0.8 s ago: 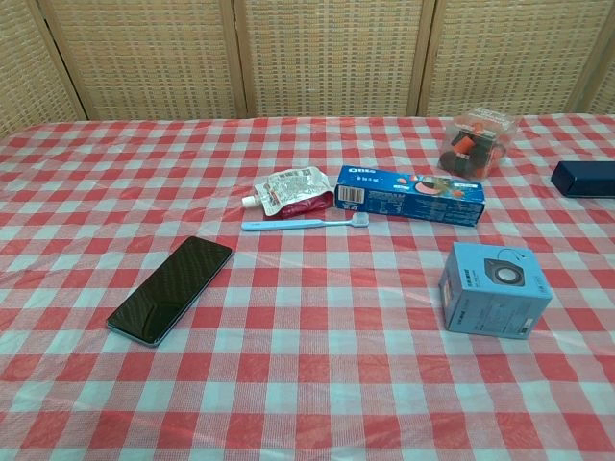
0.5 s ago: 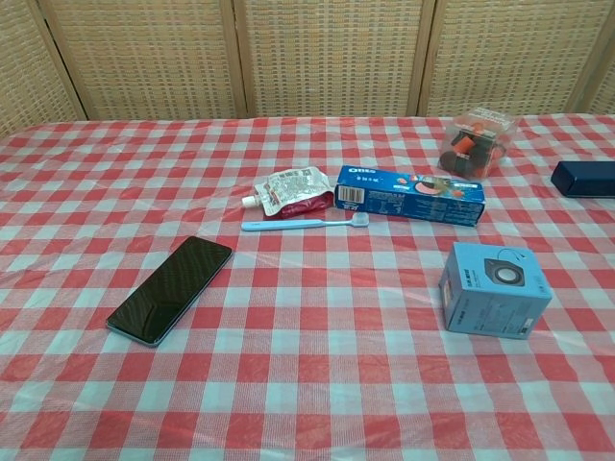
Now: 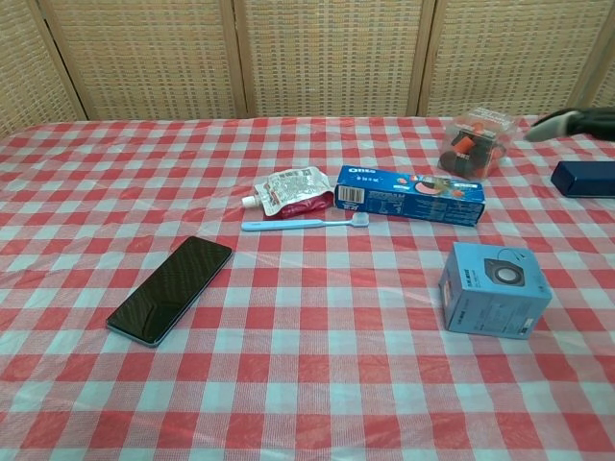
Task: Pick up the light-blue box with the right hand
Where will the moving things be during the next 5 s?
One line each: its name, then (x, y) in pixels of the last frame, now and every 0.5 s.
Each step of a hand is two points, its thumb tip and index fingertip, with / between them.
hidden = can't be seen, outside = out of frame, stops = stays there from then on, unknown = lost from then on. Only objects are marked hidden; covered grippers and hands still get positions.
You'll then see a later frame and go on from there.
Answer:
light-blue speaker box: (495, 290) (495, 290) (504, 288) (509, 282) (480, 257) (402, 233) (384, 242) (395, 251) (409, 253) stops
five-fingered robot hand: (613, 235)/(526, 137) (457, 303)/(359, 206) (470, 308)/(395, 234) (476, 309)/(423, 256) (446, 285)/(410, 242) (374, 250)/(352, 201) (370, 252)/(354, 197) (396, 261)/(355, 170) (429, 258)/(354, 152) (440, 279)/(324, 222) (441, 276)/(340, 244)

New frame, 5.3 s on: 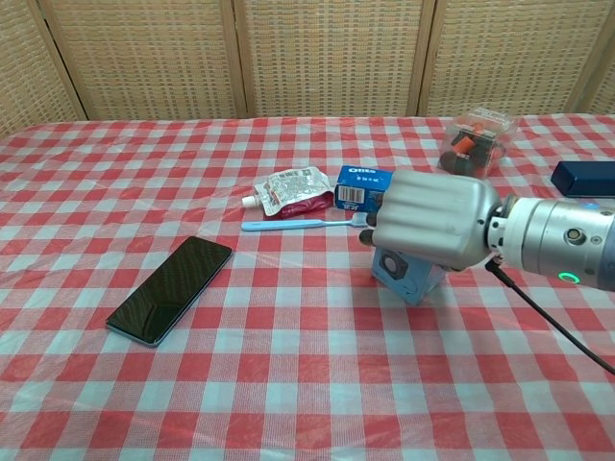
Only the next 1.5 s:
light-blue speaker box: (413, 253) (384, 249) (395, 267) (415, 279)
five-fingered robot hand: (441, 266)/(366, 239) (410, 268)/(354, 215) (412, 292)/(372, 208) (437, 303)/(385, 200)

